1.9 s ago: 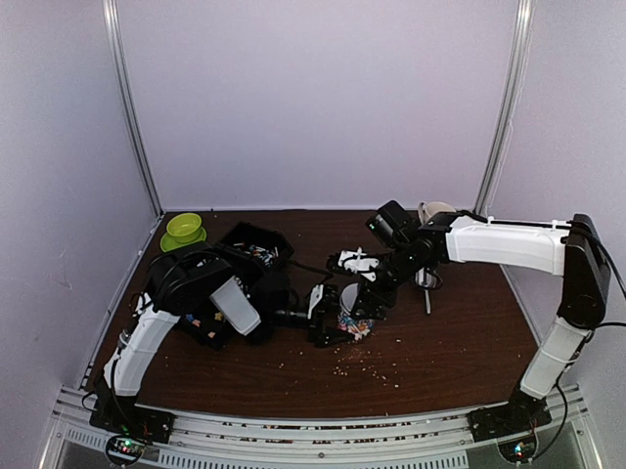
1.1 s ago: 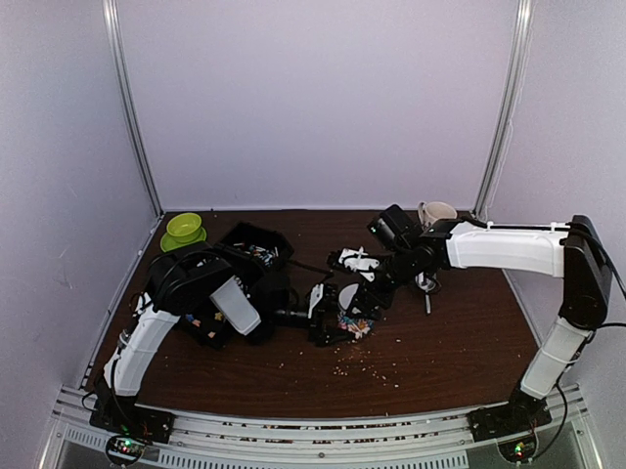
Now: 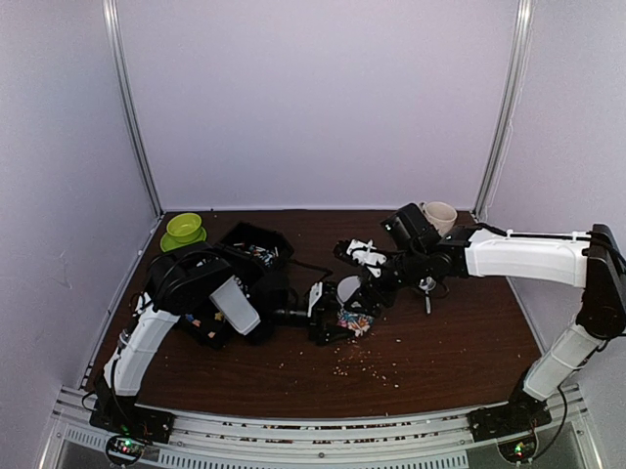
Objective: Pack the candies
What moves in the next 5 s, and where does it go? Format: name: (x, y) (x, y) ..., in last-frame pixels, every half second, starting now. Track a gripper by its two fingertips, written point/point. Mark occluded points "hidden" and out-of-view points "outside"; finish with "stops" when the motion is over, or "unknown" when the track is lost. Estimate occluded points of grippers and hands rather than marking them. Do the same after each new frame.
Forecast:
robot's right gripper: (346, 308)/(359, 279) (349, 313)/(363, 284) (347, 309)/(363, 281) (349, 305)/(367, 277) (348, 305)/(365, 280) (345, 300)/(364, 277) (342, 295)/(366, 276) (337, 294)/(365, 277) (337, 302)/(367, 284) (339, 309)/(367, 288) (349, 319)/(375, 295)

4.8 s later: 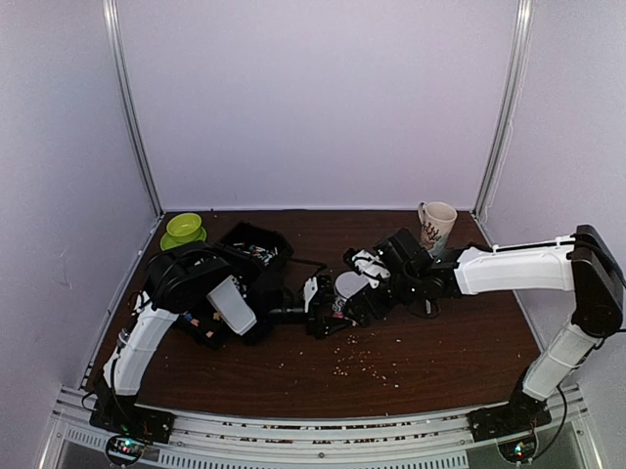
robot's right gripper: (344, 314)/(371, 291) (365, 330)/(389, 302) (364, 271)/(391, 252) (342, 258)/(359, 251) (343, 262)/(353, 258) (344, 267)/(353, 263) (347, 274)/(355, 271) (353, 278)/(360, 275) (361, 282)/(367, 279) (368, 292)/(374, 289) (369, 282)/(379, 277)

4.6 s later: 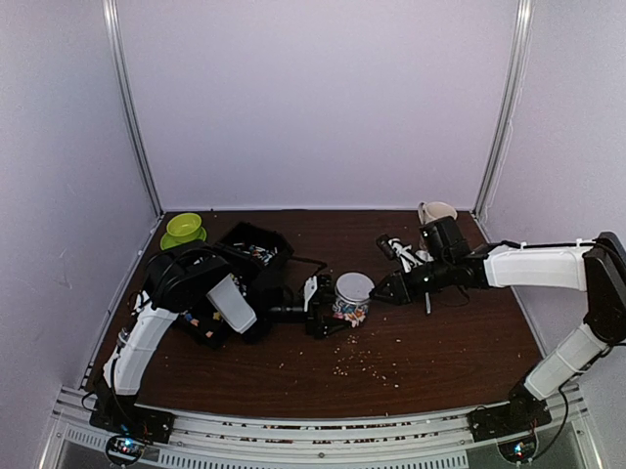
robot's right gripper: (370, 296)/(376, 292) (363, 267)/(373, 262) (345, 272)/(352, 269) (346, 272)/(351, 270) (353, 275)/(357, 273) (368, 286)/(370, 285) (370, 296)/(375, 293) (352, 260)/(359, 257) (346, 269)/(352, 267) (348, 273)/(354, 270) (353, 273)/(356, 272)

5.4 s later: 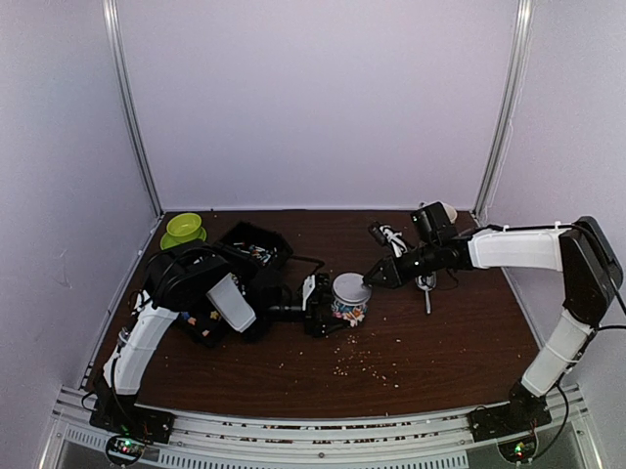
robot's right gripper: (364, 282)/(366, 280) (361, 296)/(364, 294) (364, 320)/(370, 315) (347, 259)/(356, 254) (340, 269)/(346, 267) (345, 273)/(350, 271) (357, 275)/(359, 274) (364, 285)/(367, 283) (366, 316)/(372, 311) (366, 290)/(376, 258) (365, 301)/(361, 266)

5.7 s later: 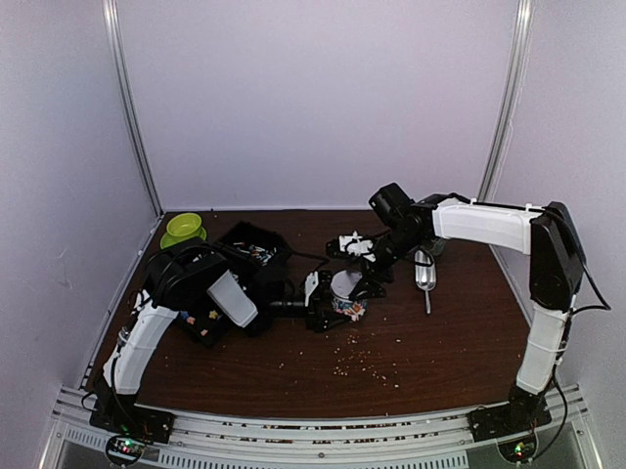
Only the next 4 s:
robot's right gripper: (352, 298)/(348, 265) (350, 299)/(348, 270) (349, 297)/(349, 270) (346, 296)/(355, 269) (342, 290)/(361, 267) (342, 290)/(365, 265) (355, 287)/(359, 254) (356, 302)/(351, 270) (350, 298)/(349, 267)

